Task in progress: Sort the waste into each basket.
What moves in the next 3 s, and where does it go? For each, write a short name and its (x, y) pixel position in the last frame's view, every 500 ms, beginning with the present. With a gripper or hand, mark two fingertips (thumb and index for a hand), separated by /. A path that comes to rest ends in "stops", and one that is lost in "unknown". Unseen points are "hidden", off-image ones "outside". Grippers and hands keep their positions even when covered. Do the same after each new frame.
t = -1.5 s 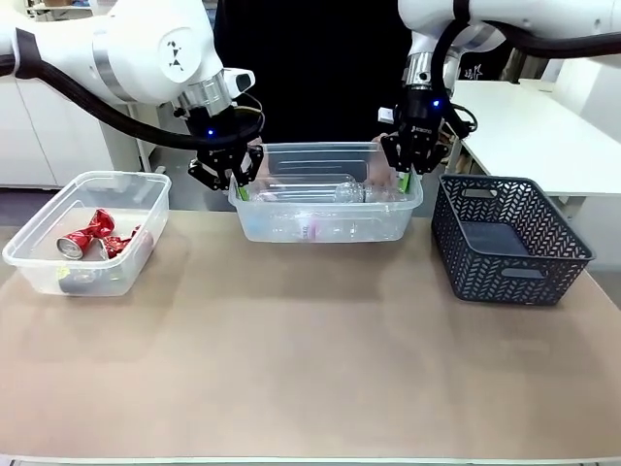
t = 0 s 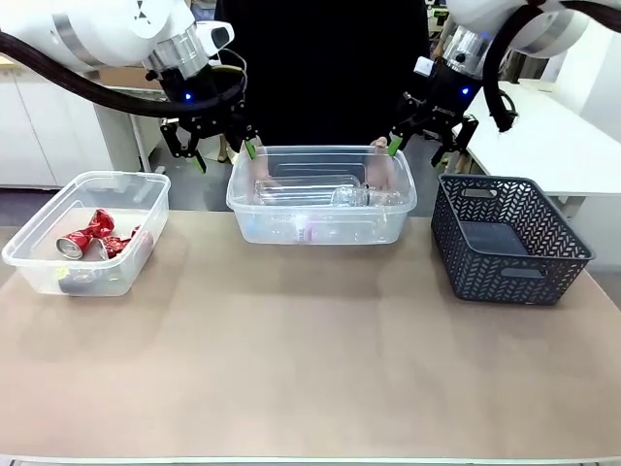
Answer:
clear plastic bin of bottles: (322, 196) (319, 197) (318, 197) (310, 183) (297, 178) (246, 209) (205, 234)
hand on the left: (256, 140)/(274, 186) (254, 140)/(271, 187) (255, 140)/(272, 187) (240, 131)/(252, 174) (232, 126)/(243, 168) (222, 152)/(232, 182) (214, 173)/(223, 193)
hand on the right: (379, 141)/(369, 186) (377, 142)/(366, 187) (379, 144)/(366, 188) (366, 132)/(356, 174) (352, 134)/(343, 174) (294, 193)/(294, 227) (247, 240)/(254, 270)
robot's left gripper: (254, 157)/(207, 169) (254, 157)/(207, 169) (245, 166)/(194, 176) (202, 240)/(147, 241) (180, 222)/(132, 242) (75, 156)/(72, 220) (93, 173)/(80, 231)
robot's right gripper: (433, 168)/(392, 155) (433, 167)/(392, 154) (454, 161)/(409, 146) (515, 218)/(463, 200) (548, 207)/(522, 158) outside outside

